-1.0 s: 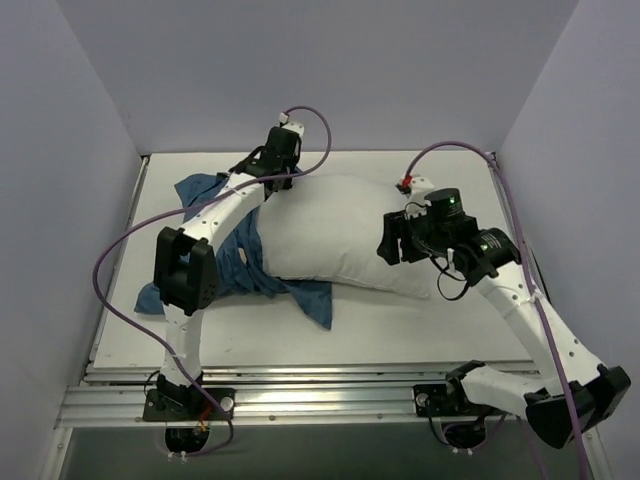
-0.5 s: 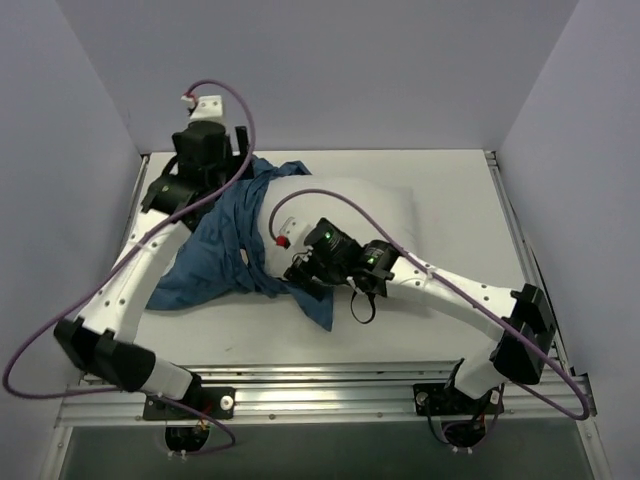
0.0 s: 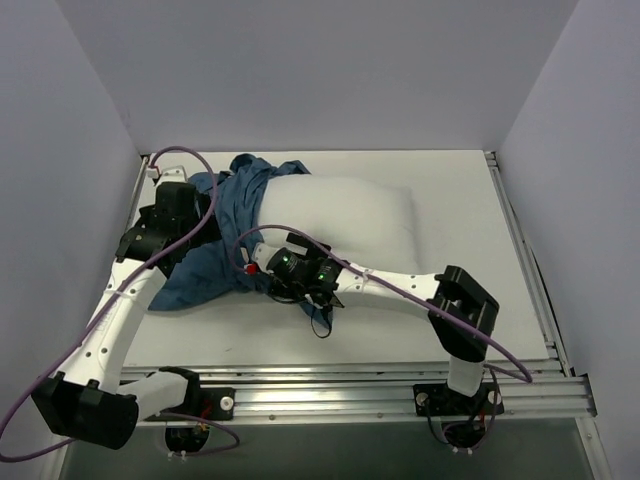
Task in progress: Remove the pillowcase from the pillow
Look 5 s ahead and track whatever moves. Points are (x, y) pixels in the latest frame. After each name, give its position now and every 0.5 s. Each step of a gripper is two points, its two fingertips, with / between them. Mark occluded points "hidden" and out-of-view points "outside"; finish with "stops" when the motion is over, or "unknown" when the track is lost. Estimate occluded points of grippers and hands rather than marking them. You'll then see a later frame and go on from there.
white pillow: (320, 234) (316, 226) (320, 233) (327, 237) (339, 237) (363, 241) (392, 241) (395, 211) (408, 192) (411, 247) (411, 251)
blue pillowcase: (227, 240) (226, 235) (228, 238) (236, 239) (253, 237) (252, 253) (249, 263) (249, 239) (241, 217) (244, 242) (237, 251)
robot's left gripper: (174, 239)/(210, 230) (177, 248)/(214, 240) (210, 244)/(247, 241) (221, 248)/(246, 244) (202, 232)/(202, 232) (184, 235)/(184, 235) (181, 252)/(181, 252) (177, 206)/(177, 206) (170, 179)/(170, 179) (223, 293)/(232, 288) (181, 262)/(216, 247)
robot's right gripper: (303, 281)/(317, 246) (307, 249)/(309, 246) (298, 243)/(301, 241) (291, 247)/(295, 245) (326, 234)/(329, 232) (384, 229)/(388, 228) (408, 221)/(413, 220) (411, 176)/(416, 175) (435, 157)/(440, 156) (396, 238)/(400, 238) (352, 222)/(385, 220)

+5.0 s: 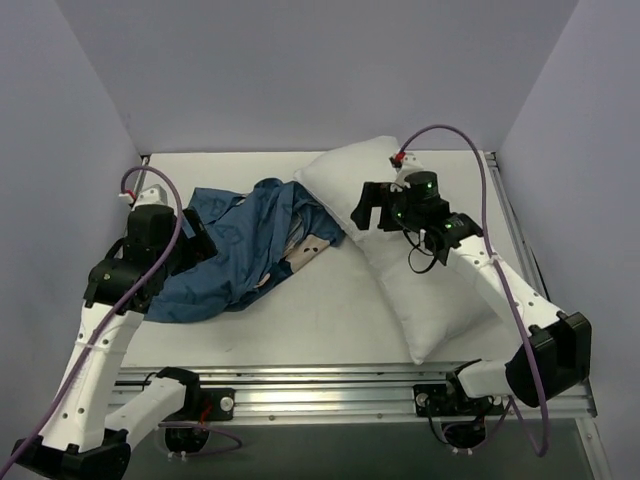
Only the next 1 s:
robot's left gripper: (177, 258)/(213, 243) (88, 210)/(135, 190) (23, 218)/(79, 194)
robot's right gripper: (352, 216)/(385, 214) (457, 142)/(512, 152) (547, 154)/(611, 179)

